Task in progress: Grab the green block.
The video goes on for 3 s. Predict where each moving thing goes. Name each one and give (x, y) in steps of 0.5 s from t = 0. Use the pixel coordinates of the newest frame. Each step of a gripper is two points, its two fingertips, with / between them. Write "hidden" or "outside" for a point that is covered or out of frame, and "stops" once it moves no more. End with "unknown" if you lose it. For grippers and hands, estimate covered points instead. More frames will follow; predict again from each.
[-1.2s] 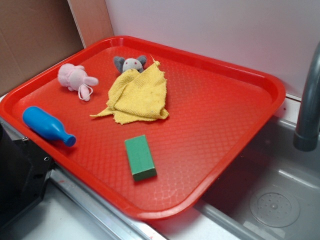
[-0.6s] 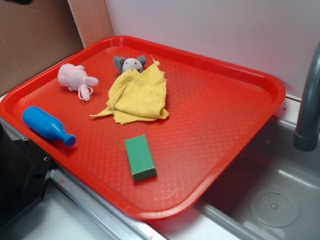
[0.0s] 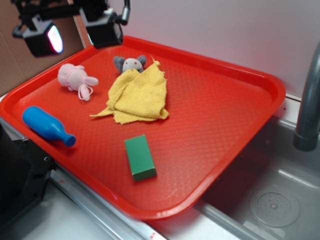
green block: (141, 158) (141, 158) (141, 158) (143, 157) (153, 152) (111, 88) (70, 25)
robot's right gripper: (62, 53)/(109, 44) (80, 119)/(132, 107) (109, 156)/(159, 145) (124, 176)/(170, 166) (139, 168)/(173, 161) (110, 112)/(143, 112) (65, 34)/(98, 32)

